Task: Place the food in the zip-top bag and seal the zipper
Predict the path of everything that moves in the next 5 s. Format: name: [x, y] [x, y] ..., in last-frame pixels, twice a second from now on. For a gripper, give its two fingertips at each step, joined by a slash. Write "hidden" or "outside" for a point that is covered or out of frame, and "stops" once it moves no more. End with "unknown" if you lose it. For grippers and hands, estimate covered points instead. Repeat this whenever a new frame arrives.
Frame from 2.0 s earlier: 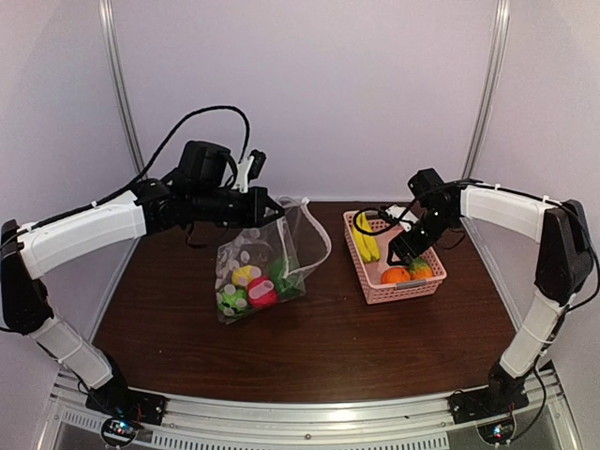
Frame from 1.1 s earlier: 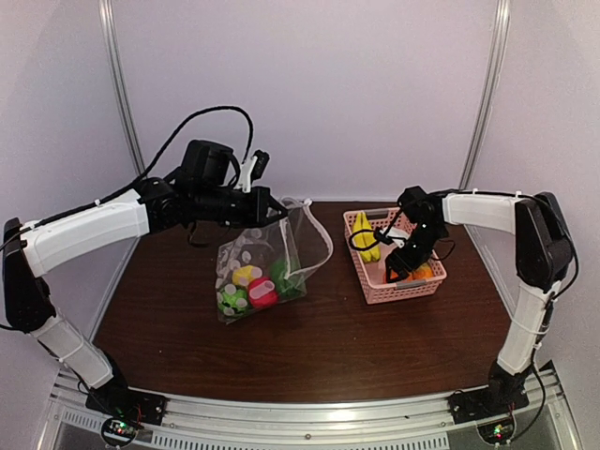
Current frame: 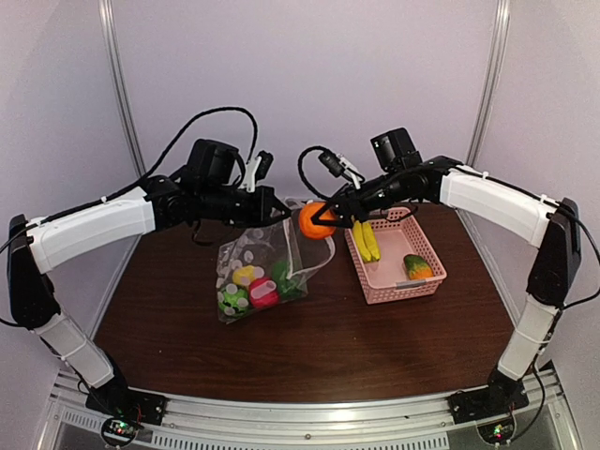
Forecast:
clear zip-top bag: [271, 261] [266, 257] [274, 256] [275, 257] [279, 249] [301, 214] [295, 227] [303, 246] [308, 248] stops
orange: [317, 220] [309, 222] [308, 252] [307, 251] [307, 247] [305, 232] [314, 233] [314, 271] [316, 276] stops
red toy fruit: [263, 293] [263, 289] [265, 289] [267, 288] [275, 282] [318, 250] [304, 263] [304, 274] stops
small green striped watermelon: [232, 300] [235, 301] [237, 300] [238, 300] [249, 295] [305, 262] [284, 282] [278, 279] stops
green bell pepper: [286, 277] [286, 270] [289, 274] [290, 272] [291, 265] [301, 236] [286, 244] [300, 248] stops
yellow lemon: [247, 277] [244, 275] [249, 275] [250, 274] [250, 273] hidden [272, 259] hidden hidden hidden hidden
robot's left gripper: [289, 214]/[289, 214] [286, 208]/[286, 208] [287, 206]/[287, 206] [287, 205]/[287, 205] [284, 207]/[284, 207] [276, 200]/[276, 200] [288, 191]/[288, 191] [288, 221]/[288, 221] [297, 212]/[297, 212] stops
robot's right gripper: [313, 220]/[322, 212] [303, 223]/[315, 214] [312, 199]/[330, 186] [329, 230]/[344, 220] [328, 211]/[328, 211] [322, 182]/[322, 182] [323, 183]/[324, 183] [355, 172]/[370, 165] [408, 227]/[424, 219] [410, 252]/[425, 243] [408, 272]/[424, 261]

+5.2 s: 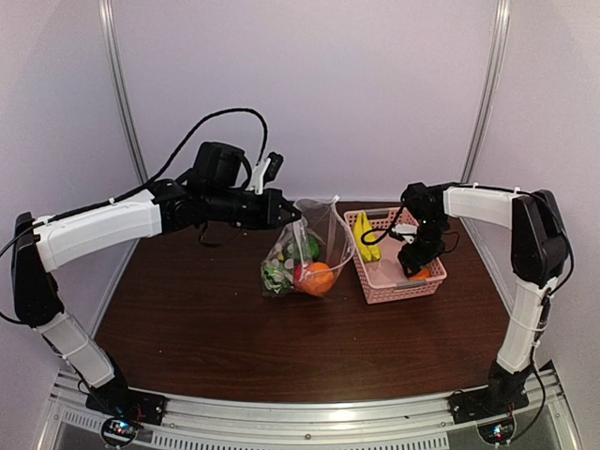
clear zip-top bag: [309, 250] [310, 250] [311, 251] [311, 252] [305, 250] [303, 250] [303, 251] [305, 242] [292, 246] [277, 261] [277, 262]
orange: [317, 278] [317, 278] [318, 279] [320, 279] [320, 274] [315, 277] [313, 278] [317, 267] [306, 272] [289, 288] [288, 289]
green-orange mango: [416, 268] [411, 250] [388, 231] [343, 225] [331, 224] [305, 245] [292, 257] [292, 254] [277, 259] [259, 269] [259, 268]
red toy fruit: [307, 277] [307, 277] [307, 277] [308, 277] [307, 273] [300, 278] [298, 281] [308, 276] [292, 281] [265, 293] [265, 293]
small green striped watermelon: [277, 278] [277, 278] [277, 278] [277, 278] [275, 279] [269, 284] [266, 286] [279, 286] [265, 292] [235, 298] [235, 298]
yellow lemon: hidden hidden hidden hidden [276, 260] [271, 263] [268, 265] [275, 265] [260, 268] [236, 271] [236, 271]
robot's left gripper: [299, 216]/[299, 216] [299, 216]/[299, 216] [303, 216]/[303, 216] [305, 216]/[305, 216] [305, 215]/[305, 215] [303, 210]/[303, 210] [303, 210]/[303, 210] [290, 185]/[290, 185] [283, 182]/[283, 182] [293, 220]/[293, 220] [292, 221]/[292, 221]
robot's right gripper: [407, 276]/[424, 263] [408, 275]/[421, 266] [392, 226]/[403, 219] [341, 240]/[344, 230] [328, 237]/[336, 228] [329, 230]/[341, 215] [343, 233]/[353, 224] [339, 196]/[339, 196] [331, 190]/[338, 183] [366, 213]/[379, 208] [361, 224]/[377, 220]

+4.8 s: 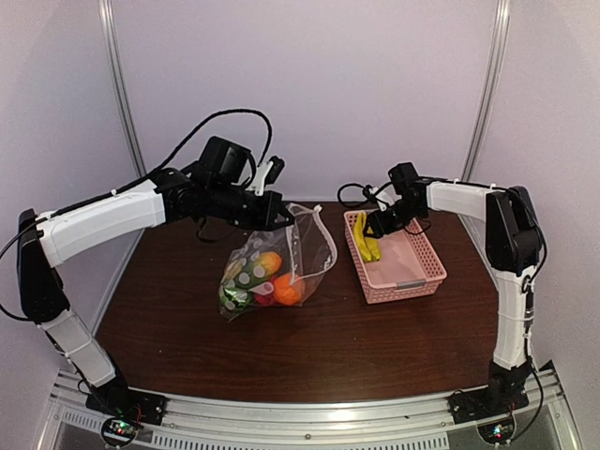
clear zip-top bag: [277, 262] [277, 262] [277, 262] [277, 261] [277, 261] [279, 262] [293, 260] [309, 253] [303, 250] [295, 252] [292, 251]
orange: [288, 289] [288, 289] [288, 289] [288, 289] [288, 289] [290, 289] [305, 282] [324, 270] [319, 268] [308, 270] [306, 269]
green-orange mango: [259, 268] [259, 268] [259, 268] [259, 268] [259, 268] [260, 267] [277, 266] [294, 262] [288, 262] [278, 264] [275, 264]
yellow bananas: [365, 238] [365, 237] [366, 237] [368, 237] [373, 228] [366, 182] [333, 184] [325, 192] [317, 212] [309, 231] [303, 230]
red toy fruit: [265, 293] [265, 293] [265, 293] [265, 293] [265, 293] [266, 293] [284, 292] [311, 285] [307, 286] [297, 288] [294, 287]
small green striped watermelon: [235, 298] [235, 298] [235, 298] [235, 298] [235, 298] [236, 297] [252, 297] [282, 298] [277, 300] [267, 300] [264, 301]
yellow lemon: [236, 271] [236, 271] [236, 271] [236, 271] [236, 271] [237, 271] [252, 274] hidden hidden hidden hidden
robot's left gripper: [293, 221]/[293, 221] [292, 220]/[292, 220] [293, 221]/[293, 221] [294, 219]/[294, 219] [295, 220]/[295, 220] [301, 219]/[301, 219] [308, 209]/[308, 209] [309, 191]/[309, 191] [293, 192]/[293, 192] [288, 191]/[288, 191] [283, 193]/[283, 193]
robot's right gripper: [365, 233]/[378, 229] [356, 216]/[375, 214] [358, 221]/[373, 221] [363, 226]/[372, 226] [376, 200]/[385, 201] [378, 148]/[384, 149] [342, 148]/[346, 149] [332, 143]/[336, 142] [319, 172]/[323, 169] [303, 196]/[311, 188] [301, 187]/[322, 165]

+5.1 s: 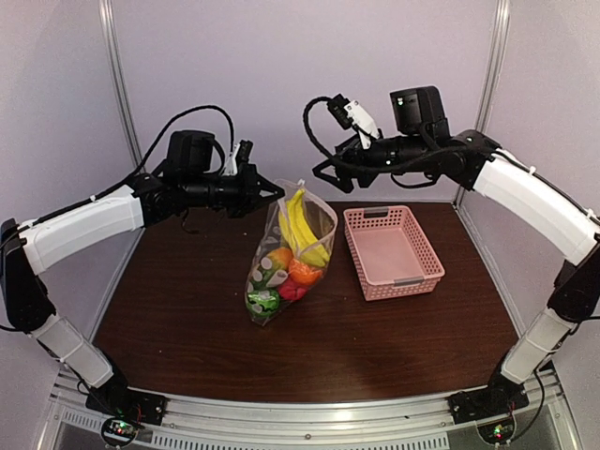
clear zip-top bag: [291, 251] [296, 243] [298, 241] [291, 251] [312, 263] [313, 266] [311, 268] [311, 255] [315, 250] [316, 248] [314, 254]
orange: [306, 269] [310, 264] [306, 265] [289, 276] [312, 297] [312, 302] [309, 304] [295, 295] [307, 290] [303, 286] [302, 293]
green-orange mango: [274, 264] [276, 259] [275, 255] [266, 257] [294, 269] [299, 271] [300, 272] [317, 265] [326, 259] [330, 257] [329, 262]
yellow bananas: [302, 230] [297, 228] [298, 231] [299, 242] [323, 262] [325, 268] [325, 273] [325, 273] [335, 266] [330, 267] [330, 273]
red toy fruit: [292, 287] [298, 278] [297, 275] [284, 282] [305, 298] [309, 302] [311, 304] [327, 301] [340, 293] [337, 292] [336, 298]
small green striped watermelon: [262, 301] [273, 298] [274, 297] [256, 303] [287, 313] [290, 314] [288, 315] [301, 310] [317, 303] [317, 299] [316, 305]
green bell pepper: hidden hidden hidden hidden hidden hidden hidden [348, 281] [357, 271] [359, 270] [358, 275]
robot's left gripper: [283, 194]/[283, 194] [283, 195]/[283, 195] [295, 205]/[295, 205] [305, 180]/[305, 180] [304, 219]/[304, 219] [306, 222]/[306, 222] [304, 225]/[304, 225] [283, 210]/[289, 214] [288, 161]/[304, 181] [315, 165]/[332, 183] [331, 173]/[341, 185]
robot's right gripper: [314, 172]/[336, 153] [328, 225]/[331, 222] [323, 197]/[323, 197] [311, 191]/[318, 186] [376, 198]/[380, 191] [354, 224]/[352, 207] [341, 216]/[339, 211] [343, 200]/[343, 200] stops

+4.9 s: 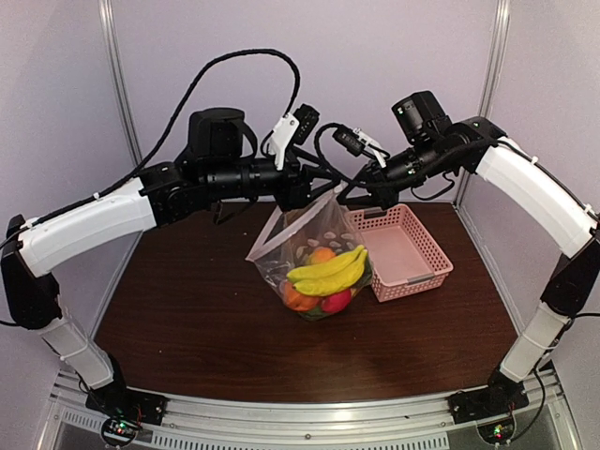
clear zip-top bag: [314, 254] [316, 255] [317, 257] [316, 257] [314, 257] [313, 256] [315, 257] [315, 258] [317, 256] [313, 249] [287, 270]
orange: [302, 293] [303, 293] [305, 296] [304, 297] [303, 297] [303, 297] [301, 298] [302, 298] [300, 293] [298, 286] [273, 308]
green-orange mango: [328, 262] [331, 262] [333, 264] [331, 264] [329, 264] [328, 264] [329, 265] [331, 266] [331, 263] [325, 260] [296, 280]
yellow bananas: [329, 273] [331, 274] [334, 275] [332, 274] [330, 274] [328, 273] [327, 275] [328, 276] [329, 272] [329, 264] [304, 283]
red toy fruit: [336, 298] [338, 298] [340, 300] [339, 300] [338, 300] [338, 299] [337, 301] [337, 302] [336, 299] [331, 295] [305, 314]
small green striped watermelon: [315, 305] [317, 305] [319, 308] [318, 308] [317, 308] [317, 308] [316, 308] [316, 309] [314, 307] [305, 308] [278, 330]
green bell pepper: [357, 276] [361, 275] [364, 276] [362, 276] [360, 277] [359, 276] [360, 277] [362, 278] [361, 276] [354, 275] [326, 295]
robot's left gripper: [328, 168]/[339, 181] [334, 175]/[343, 186] [336, 180]/[342, 188] [339, 188]/[342, 192] [337, 188]/[339, 190] [319, 190]/[321, 192] [326, 196]/[327, 198] [328, 198]/[329, 200] [324, 198]/[325, 200] [284, 220]/[285, 222] [267, 235]/[268, 237]
robot's right gripper: [339, 202]/[339, 202] [341, 200]/[341, 200] [342, 201]/[342, 201] [341, 201]/[341, 201] [343, 198]/[343, 198] [358, 189]/[360, 185] [342, 200]/[342, 189] [334, 198]/[334, 196] [351, 181]/[351, 181] [382, 156]/[382, 156] [361, 190]/[359, 177]

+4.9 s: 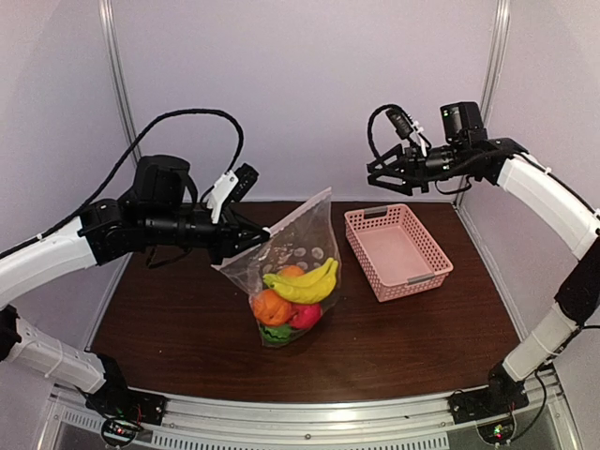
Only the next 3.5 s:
clear zip-top bag: [287, 269] [290, 276] [311, 257] [311, 257] [297, 241] [297, 269] [303, 297] [303, 297]
orange: [273, 307] [276, 309] [292, 288] [292, 285] [274, 260] [272, 277] [277, 301] [277, 301]
green-orange mango: [296, 280] [298, 281] [318, 263] [317, 262] [298, 238] [291, 255] [292, 278] [292, 278]
yellow bananas: [304, 283] [307, 286] [326, 271] [326, 268] [309, 250] [307, 275] [312, 301] [312, 301]
red toy fruit: [305, 314] [307, 316] [323, 298] [322, 296] [298, 270] hidden hidden hidden
small green striped watermelon: [277, 330] [278, 332] [297, 310] [294, 310] hidden [265, 266] stops
green bell pepper: [325, 295] [328, 297] [347, 281] [346, 280] hidden [317, 265] stops
robot's left gripper: [266, 234]/[267, 236] [271, 237]/[273, 239] [268, 230]/[269, 232] [252, 230]/[254, 232] [250, 190]/[253, 193] [234, 268]/[245, 282] [210, 212]/[234, 225] [190, 169]/[223, 178]
robot's right gripper: [368, 181]/[368, 170] [325, 218]/[324, 213] [347, 203]/[347, 203] [347, 197]/[347, 197] [330, 162]/[330, 162] [355, 280]/[352, 267] [405, 252]/[404, 222] [421, 159]/[449, 153]

